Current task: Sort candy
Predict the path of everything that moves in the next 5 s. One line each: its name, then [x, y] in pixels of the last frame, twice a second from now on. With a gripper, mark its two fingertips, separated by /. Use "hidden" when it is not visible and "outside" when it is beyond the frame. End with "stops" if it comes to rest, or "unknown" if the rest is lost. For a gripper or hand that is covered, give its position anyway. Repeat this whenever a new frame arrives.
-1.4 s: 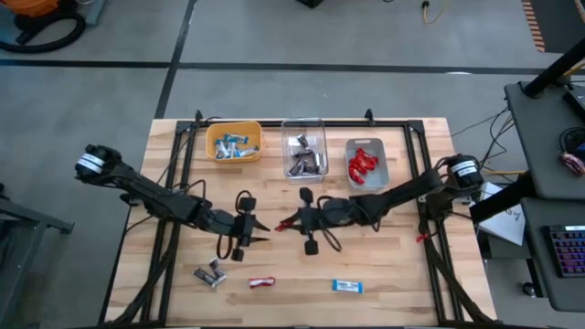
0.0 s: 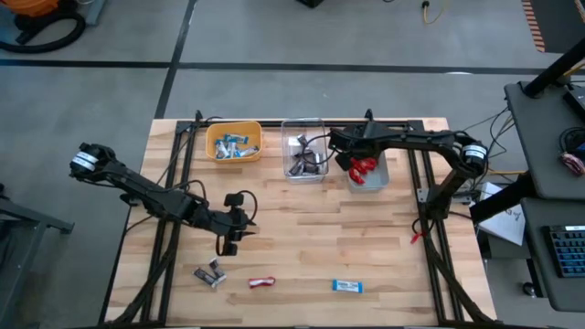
dark brown and silver candy bar: [218, 270] [218, 270] [218, 270] [218, 269] [219, 268] [220, 267] [240, 254] [257, 231] [264, 196] stops
robot's left gripper: [255, 225]/[254, 232] [250, 236]/[249, 242] [224, 258]/[223, 264] [217, 266]/[214, 273] [217, 260]/[214, 272] [217, 261]/[216, 264] [237, 256]/[236, 256] [265, 234]/[265, 234] [268, 196]/[268, 196] stops
robot's right gripper: [359, 148]/[362, 146] [357, 149]/[362, 145] [345, 151]/[351, 147] [341, 156]/[346, 152] [339, 159]/[344, 154] [339, 161]/[343, 157] [321, 178]/[325, 172] [301, 218]/[301, 211] [284, 209]/[286, 202] [274, 202]/[278, 191] [272, 197]/[275, 190]

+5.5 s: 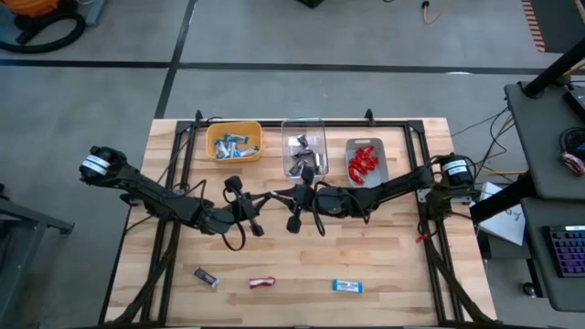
dark brown and silver candy bar: [267, 196] [274, 192] [301, 160] [303, 157] [304, 155] stops
red and white wrapped candy: [261, 282] [261, 282] [261, 282] [261, 282] [261, 282] [261, 282] [261, 282] [262, 283] [265, 285] [268, 281] [271, 260]
robot's left gripper: [271, 194]/[271, 194] [270, 192]/[272, 197] [268, 192]/[271, 199] [267, 193]/[270, 199] [272, 213]/[273, 220] [259, 249]/[257, 256] [253, 260]/[250, 270] [257, 270]/[253, 285] [260, 276]/[256, 288] [258, 282]/[258, 282] [262, 256]/[262, 257]
robot's right gripper: [273, 194]/[274, 193] [276, 190]/[277, 189] [301, 153]/[301, 153] [309, 146]/[311, 144] [307, 148]/[312, 142] [302, 173]/[306, 166] [309, 211]/[312, 204] [313, 225]/[315, 218] [313, 229]/[315, 221] [311, 232]/[313, 224] [295, 240]/[296, 231]

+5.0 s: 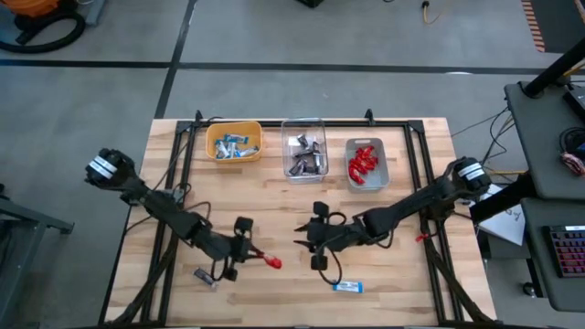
red and white wrapped candy: [271, 260] [270, 236] [273, 229] [276, 224] [282, 218] [299, 206] [324, 192] [349, 178] [365, 170] [367, 173] [369, 175]
robot's left gripper: [262, 256]/[262, 257] [262, 234]/[262, 235] [267, 225]/[267, 225] [268, 224]/[268, 225] [267, 218]/[267, 223] [264, 217]/[265, 225] [264, 217]/[264, 225] [264, 217]/[264, 225] [264, 217]/[264, 225] [262, 220]/[262, 228] [254, 212]/[254, 220]
robot's right gripper: [295, 240]/[296, 231] [279, 241]/[279, 230] [276, 232]/[276, 220] [276, 225]/[276, 224] [277, 225]/[277, 223] [304, 197]/[304, 196] [357, 161]/[359, 160] [367, 163]/[368, 163] [365, 162]/[370, 159] [358, 163]/[365, 159] [343, 193]/[347, 187]

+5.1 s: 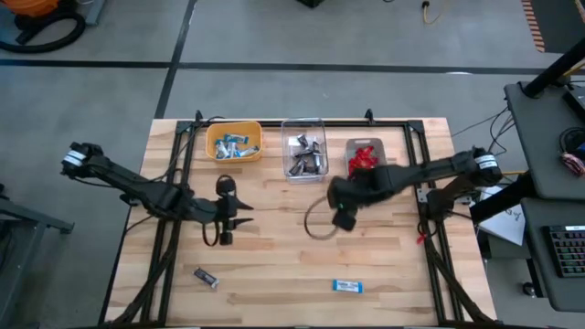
blue and white candy bar: [347, 286] [347, 286] hidden hidden [347, 286] [347, 285] [327, 276] [301, 263] [291, 258] [288, 256] [272, 237]
robot's left gripper: [253, 210]/[253, 218] [252, 211]/[251, 219] [254, 212]/[253, 220] [255, 215]/[255, 223] [255, 215]/[255, 223] [259, 216]/[259, 224] [268, 230]/[265, 239] [279, 254]/[275, 261] [284, 256]/[280, 263] [285, 256]/[285, 257] [278, 244]/[278, 244]
robot's right gripper: [341, 203]/[344, 196] [343, 251]/[344, 242] [349, 289]/[350, 279] [351, 292]/[353, 282] [351, 292]/[352, 282] [351, 285]/[352, 282] [333, 279]/[333, 277] [304, 267]/[304, 265] [293, 261]/[294, 259] [291, 259]/[291, 257] [293, 251]/[295, 242]

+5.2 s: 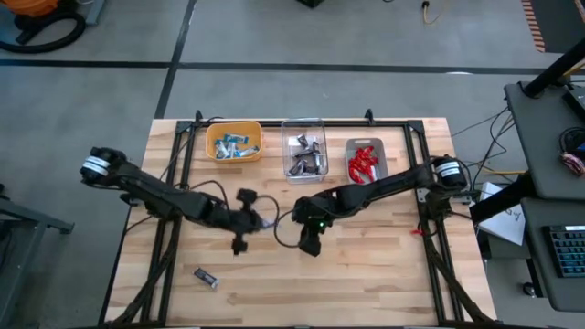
blue and white candy bar: [261, 225] [238, 160] [233, 146] [236, 146] [245, 143] stops
dark brown and silver candy bar: [207, 278] [207, 278] [207, 278] [207, 278] [207, 278] [207, 278] [207, 278] [207, 278] hidden hidden [242, 253]
robot's left gripper: [265, 224]/[265, 225] [238, 166]/[238, 166] [231, 142]/[232, 142] [235, 138]/[237, 141] [243, 163]/[246, 167] [232, 235]/[231, 241] [214, 261]/[212, 267] [208, 272]/[205, 281] [207, 270]/[205, 280] [212, 281]/[212, 282] [244, 250]/[244, 250]
robot's right gripper: [298, 244]/[300, 235] [298, 236]/[300, 227] [297, 230]/[298, 220] [296, 229]/[298, 219] [296, 229]/[298, 219] [296, 229]/[298, 219] [297, 229]/[298, 219] [297, 231]/[298, 220] [298, 235]/[299, 225] [298, 236]/[299, 225] [275, 254]/[274, 243]

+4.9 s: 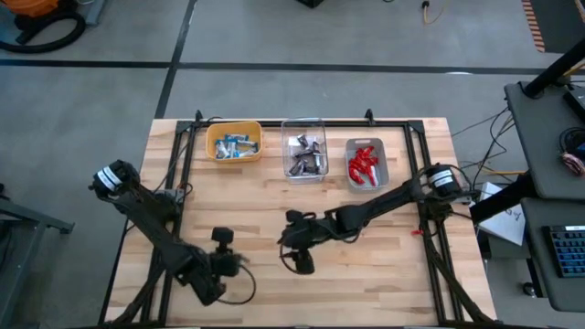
dark brown and silver candy bar: [239, 258] [254, 236] [258, 235] [265, 222] [293, 166] [300, 148] [296, 152] stops
robot's left gripper: [238, 258]/[238, 259] [256, 235]/[256, 235] [259, 234]/[259, 234] [258, 231]/[259, 236] [254, 218]/[255, 226] [252, 228]/[252, 234] [237, 214]/[236, 220] [235, 202]/[236, 208] [223, 188]/[224, 194] [217, 174]/[218, 179] [219, 181]/[219, 186]
robot's right gripper: [281, 254]/[279, 242] [266, 244]/[267, 232] [263, 239]/[264, 233] [269, 231]/[269, 230] [294, 176]/[294, 175] [306, 140]/[307, 139] [299, 140]/[303, 135] [290, 161]/[292, 155] [310, 173]/[311, 169] [324, 177]/[324, 174] [335, 172]/[335, 169]

